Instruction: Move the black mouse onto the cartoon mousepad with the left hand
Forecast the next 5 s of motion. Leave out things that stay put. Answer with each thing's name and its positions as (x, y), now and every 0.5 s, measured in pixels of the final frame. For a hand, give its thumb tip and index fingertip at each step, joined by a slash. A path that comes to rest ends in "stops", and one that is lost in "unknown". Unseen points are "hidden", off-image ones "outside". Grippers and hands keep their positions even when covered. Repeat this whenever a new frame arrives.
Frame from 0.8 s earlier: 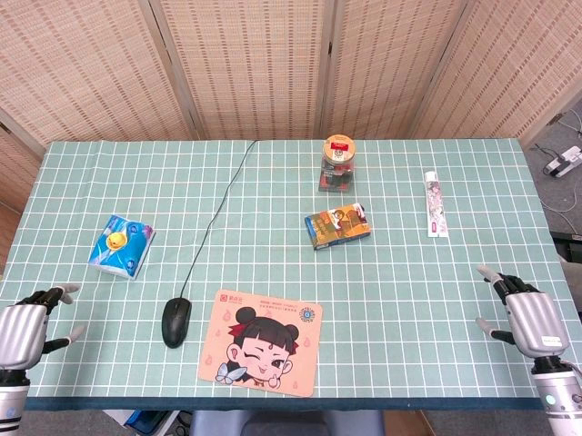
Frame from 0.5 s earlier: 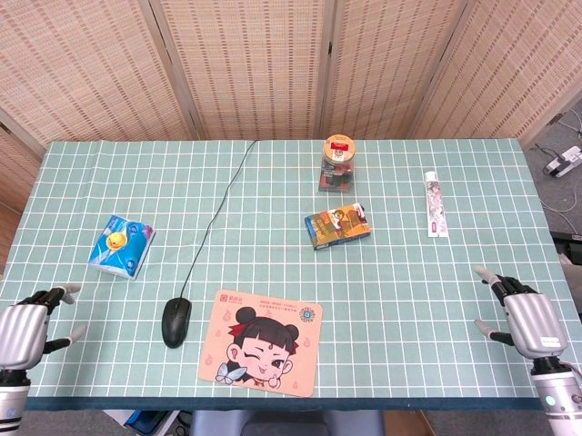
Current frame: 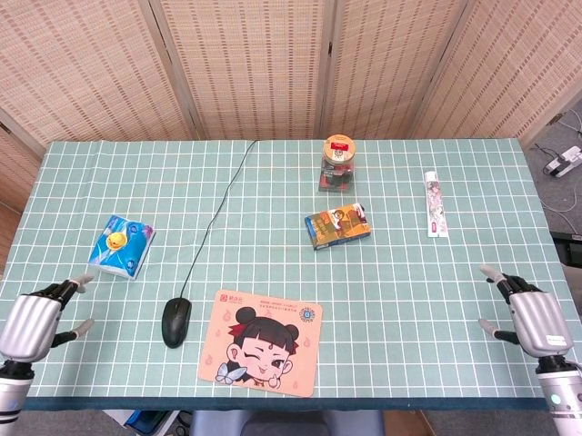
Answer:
left robot hand: (93, 321)/(94, 276) (109, 321)/(133, 284) (139, 329)/(169, 304) (159, 328)/(184, 308) (186, 318)/(171, 315) (200, 323)/(172, 313) (201, 325)/(176, 310) (200, 324)/(179, 308) (198, 325)/(179, 308) stops
right robot hand: (479, 320)/(480, 267) (479, 320)/(480, 267) (484, 319)/(486, 265) (488, 318)/(491, 264) (491, 318)/(495, 264) (495, 318)/(500, 264) (497, 318)/(503, 264) stops

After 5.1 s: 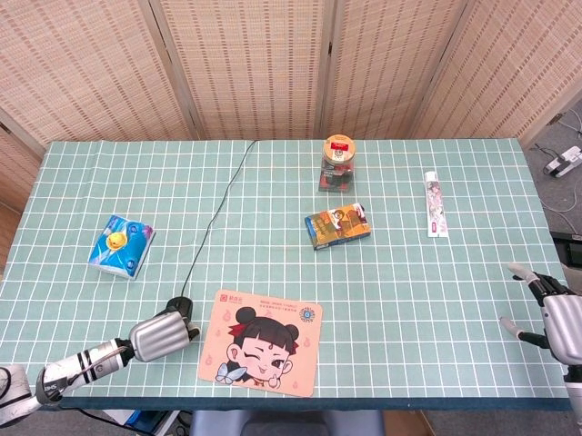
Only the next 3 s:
black wired mouse: (177, 322) (189, 326) (216, 332) (239, 335) (257, 338) stops
left robot hand: (199, 328)/(179, 310) (206, 332)/(189, 313) (231, 338)/(213, 319) (251, 346)/(236, 324) (270, 352)/(254, 328) (276, 361)/(255, 332) (271, 342)/(243, 338)
right robot hand: (501, 318)/(507, 264) (501, 319)/(507, 265) (506, 319)/(513, 264) (508, 319)/(516, 264) (510, 320)/(519, 265) stops

